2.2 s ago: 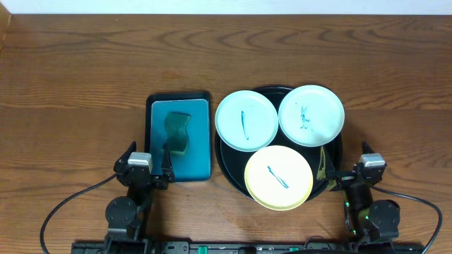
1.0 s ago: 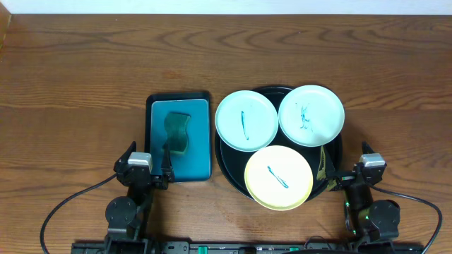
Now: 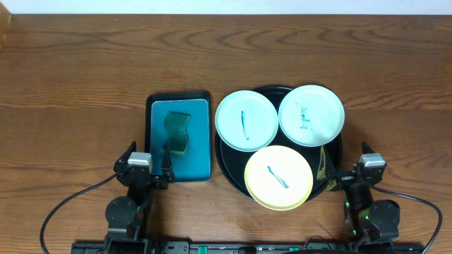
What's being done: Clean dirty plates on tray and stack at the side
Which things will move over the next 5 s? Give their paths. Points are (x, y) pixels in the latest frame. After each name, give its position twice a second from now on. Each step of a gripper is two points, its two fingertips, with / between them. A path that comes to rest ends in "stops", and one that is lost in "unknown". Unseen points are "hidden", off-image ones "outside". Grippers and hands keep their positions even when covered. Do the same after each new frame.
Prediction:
robot's left gripper: (140, 142)/(170, 147) (140, 142)/(170, 147) (140, 142)/(170, 147) (140, 143)/(170, 147) (141, 151)/(170, 152) (145, 144)/(174, 145) (145, 145)/(175, 144) (145, 142)/(175, 141) (145, 138)/(175, 137) (145, 136)/(175, 135) (153, 128)/(179, 126)
robot's right gripper: (324, 147)/(361, 144) (324, 147)/(361, 144) (324, 147)/(361, 144) (324, 147)/(361, 144) (323, 151)/(359, 150) (320, 144)/(355, 146) (316, 146)/(351, 147) (313, 146)/(348, 147) stops

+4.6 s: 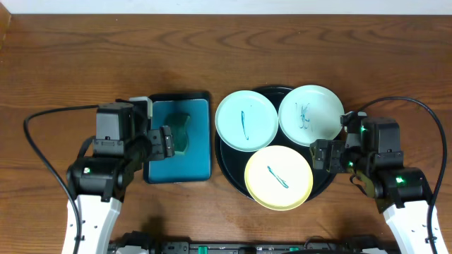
green and yellow sponge: (177, 133) (177, 133) (177, 133) (177, 133) (176, 133) (176, 133) (179, 130) (186, 126) stops
robot's left gripper: (145, 134)/(175, 133) (156, 125)/(180, 124) (170, 128)/(189, 127) (169, 131)/(188, 130) (170, 132)/(187, 131) (177, 135)/(180, 134) (181, 128)/(183, 127) (190, 124)/(191, 124) stops
robot's right gripper: (312, 147)/(346, 148) (312, 146)/(346, 147) (312, 146)/(346, 147) (312, 146)/(346, 147) (312, 146)/(346, 147) (312, 146)/(346, 147) (312, 147)/(346, 148) (312, 148)/(341, 149) (310, 156)/(330, 158) (305, 163)/(319, 164) (302, 164)/(312, 165)

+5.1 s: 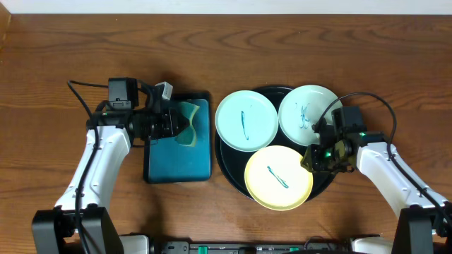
green and yellow sponge: (186, 124) (186, 124) (186, 121) (178, 98) (172, 88) (173, 91) (180, 106) (186, 121) (198, 133) (205, 137) (220, 132)
robot's left gripper: (188, 122)/(189, 122) (188, 122)/(189, 122) (188, 119)/(189, 118) (178, 95)/(180, 95) (173, 87)/(175, 87) (173, 87)/(175, 87) (173, 89)/(175, 89) (185, 117)/(187, 117) (196, 133)/(198, 133) (208, 136)/(210, 136) (213, 124)/(215, 124)

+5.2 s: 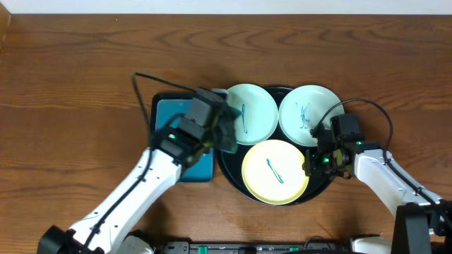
green and yellow sponge: (227, 130) (274, 155) (275, 167) (270, 172) (252, 163) (226, 145) (199, 126) (193, 127) (185, 125) stops
yellow plate: (275, 172) (275, 172) (275, 171) (274, 171) (273, 170) (271, 170) (268, 171) (288, 145) (294, 134) (278, 123) (285, 121)
robot's left gripper: (232, 129)/(234, 130) (279, 155)/(281, 155) (286, 177)/(288, 178) (270, 165)/(272, 166) (261, 168)/(263, 168) (245, 144)/(247, 144) (201, 123)/(203, 123) (196, 124)/(198, 124) (187, 121)/(190, 121) stops
robot's right gripper: (304, 167)/(304, 167) (304, 167)/(304, 167) (305, 168)/(305, 168) (304, 169)/(304, 169) (304, 169)/(304, 169) (304, 168)/(304, 168) (297, 168)/(297, 168) (322, 144)/(322, 144) (327, 131)/(327, 131) (305, 116)/(305, 116) (304, 112)/(304, 112)

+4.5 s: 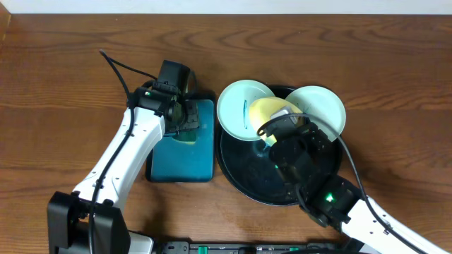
yellow plate: (278, 123) (285, 121) (294, 120) (328, 117) (375, 118) (393, 134) stops
mint plate with scribble: (313, 116) (313, 116) (313, 116) (313, 116) (313, 116) (313, 116) (313, 116) (312, 116) (311, 116) (305, 131) (299, 145)
robot's right gripper: (305, 116)/(305, 116) (304, 112)/(304, 112) (316, 114)/(316, 114) (351, 122)/(351, 122) (415, 149)/(415, 149) (410, 157)/(411, 160) (390, 131)/(397, 145) (346, 111)/(357, 114) (333, 117)/(344, 119) (340, 124)/(340, 124) (341, 140)/(341, 140)

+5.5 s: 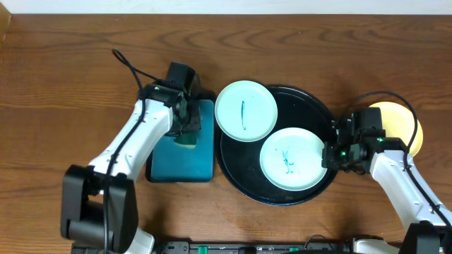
green and yellow sponge: (187, 129) (189, 137) (189, 137) (189, 138) (189, 138) (188, 138) (188, 138) (188, 138) (188, 138) (187, 136) (185, 126)
robot's left gripper: (188, 126)/(190, 126) (190, 135)/(194, 135) (190, 136)/(195, 135) (181, 130)/(198, 128) (183, 133)/(197, 132) (192, 138)/(194, 138) (180, 133)/(198, 130) (182, 136)/(196, 134) (186, 138)/(196, 137) (191, 138)/(192, 138) (183, 119)/(185, 119)

